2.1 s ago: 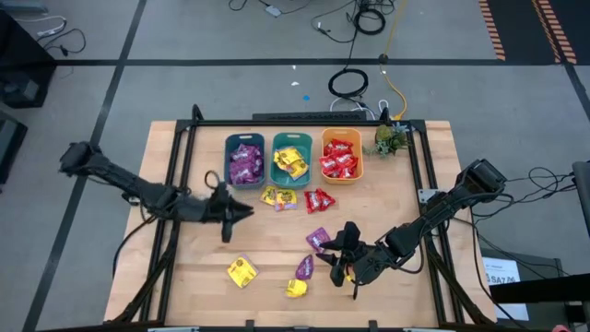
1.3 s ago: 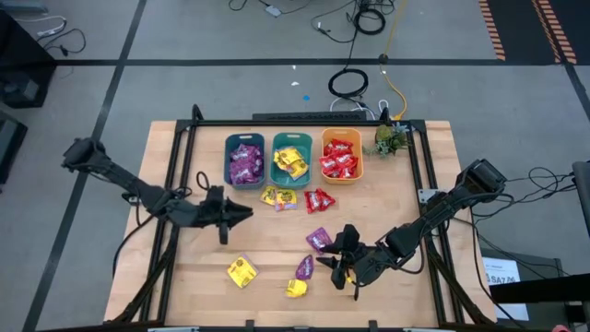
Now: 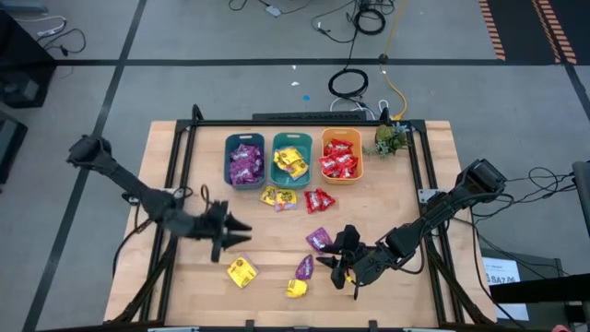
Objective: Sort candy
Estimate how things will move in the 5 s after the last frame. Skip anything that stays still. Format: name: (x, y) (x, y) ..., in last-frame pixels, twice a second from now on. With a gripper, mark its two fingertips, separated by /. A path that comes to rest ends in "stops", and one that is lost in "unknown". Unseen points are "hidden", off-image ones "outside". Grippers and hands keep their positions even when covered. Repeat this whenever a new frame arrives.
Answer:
yellow candy packet: (242, 271) (242, 271) (243, 274) (246, 276) (249, 272) (253, 272) (270, 251) (287, 178) (298, 157) (296, 159) (295, 161)
robot's left gripper: (252, 229)/(252, 238) (250, 263)/(249, 273) (248, 270)/(247, 279) (251, 268)/(251, 278) (254, 262)/(254, 272) (255, 270)/(255, 271) (277, 248)/(277, 248) (288, 170)/(288, 170) (302, 150)/(304, 153) (305, 144)/(307, 148) (296, 172)/(298, 177)
robot's right gripper: (316, 258)/(319, 250) (317, 261)/(320, 253) (317, 261)/(320, 253) (316, 261)/(319, 254) (316, 261)/(319, 254) (317, 264)/(320, 256) (319, 267)/(321, 259) (318, 262)/(321, 254) (314, 245)/(318, 238) (312, 240)/(317, 233) (318, 255)/(322, 249)

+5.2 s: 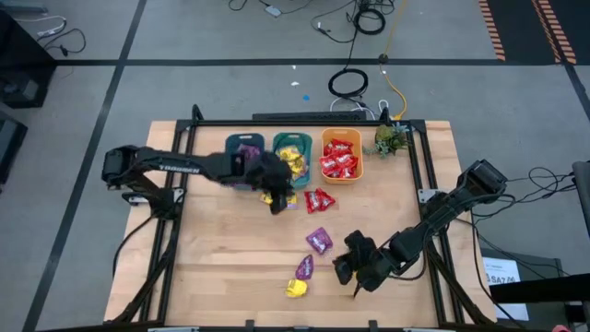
red candy packet: hidden hidden hidden (355, 255) (355, 255) (355, 255) hidden hidden (336, 178) (336, 154) (336, 155)
robot's left gripper: (293, 188)/(294, 193) (278, 220)/(279, 226) (271, 236)/(271, 243) (270, 238)/(270, 245) (257, 222)/(256, 229) (242, 204)/(241, 211) (238, 206)/(236, 212) stops
robot's right gripper: (332, 261)/(335, 259) (347, 271)/(347, 271) (346, 267)/(346, 267) (345, 259)/(346, 259) (358, 250)/(367, 248) (351, 266)/(367, 267) (358, 248)/(366, 249) (360, 231)/(360, 231) (352, 161)/(352, 161) (343, 151)/(345, 150) (336, 156)/(346, 151)

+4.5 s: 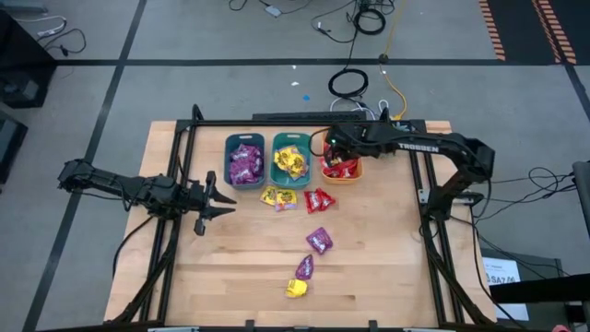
red candy packet: (324, 199) (324, 199) (324, 199) (324, 199) hidden hidden (325, 184) (329, 175) (332, 164) (335, 158) (336, 158)
robot's right gripper: (343, 151)/(345, 150) (336, 156)/(346, 151) (318, 178)/(328, 173) (308, 192)/(319, 188) (310, 205)/(320, 201) (313, 205)/(314, 205) (318, 183)/(318, 183) (343, 148)/(343, 148) (342, 143)/(351, 141) (338, 149)/(354, 144) (325, 187)/(336, 175)

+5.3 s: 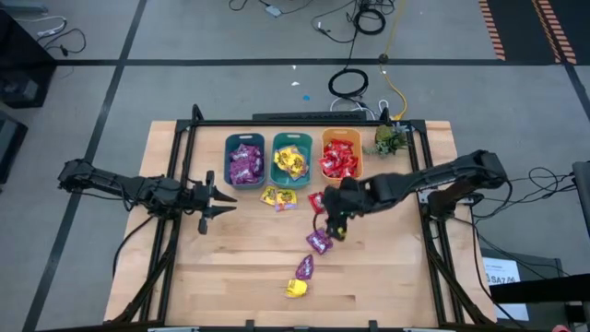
yellow candy packet: (296, 289) (296, 289) (296, 289) hidden hidden hidden (288, 154) (294, 153) (299, 151) stops
robot's right gripper: (325, 219)/(331, 204) (306, 263)/(301, 246) (302, 291)/(294, 275) (295, 290)/(291, 282) (275, 247)/(275, 247) (281, 158)/(281, 157) (289, 152)/(294, 146) (289, 156)/(295, 144) (310, 173)/(319, 163) (320, 215)/(332, 210) (319, 241)/(332, 239)

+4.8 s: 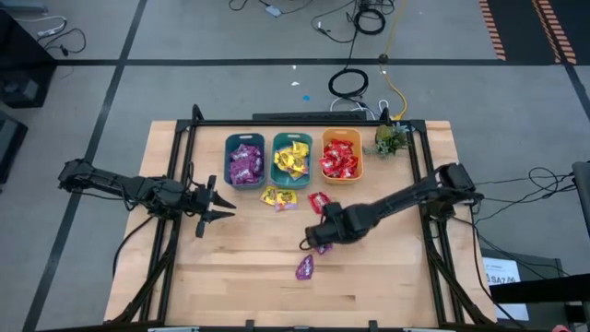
purple candy packet: (319, 241) hidden hidden (289, 173) (261, 160) (241, 148) (241, 156) stops
robot's right gripper: (320, 234)/(332, 232) (322, 243)/(333, 241) (327, 239)/(328, 239) (312, 197)/(312, 197) (265, 158)/(265, 158) (245, 147)/(248, 144) (249, 146)/(258, 136) (295, 167)/(305, 155) (312, 214)/(323, 206) (315, 203)/(326, 199) (315, 206)/(324, 203)

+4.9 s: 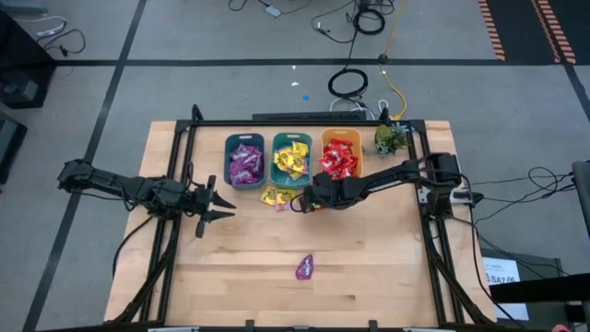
red candy packet: (320, 200) hidden (338, 148) (337, 153) stops
purple candy packet: (305, 267) (305, 267) (305, 267) (305, 267) (305, 267) (305, 267) (305, 267) (300, 269) (294, 271) (284, 247) (263, 180)
robot's right gripper: (314, 203)/(324, 200) (318, 205)/(319, 205) (343, 143)/(344, 143) (341, 147)/(345, 146) (339, 148)/(350, 144) (339, 155)/(350, 150) (325, 196)/(332, 185) (306, 251)/(308, 238) (299, 276)/(300, 264) (289, 250)/(289, 250) (265, 174)/(265, 174)

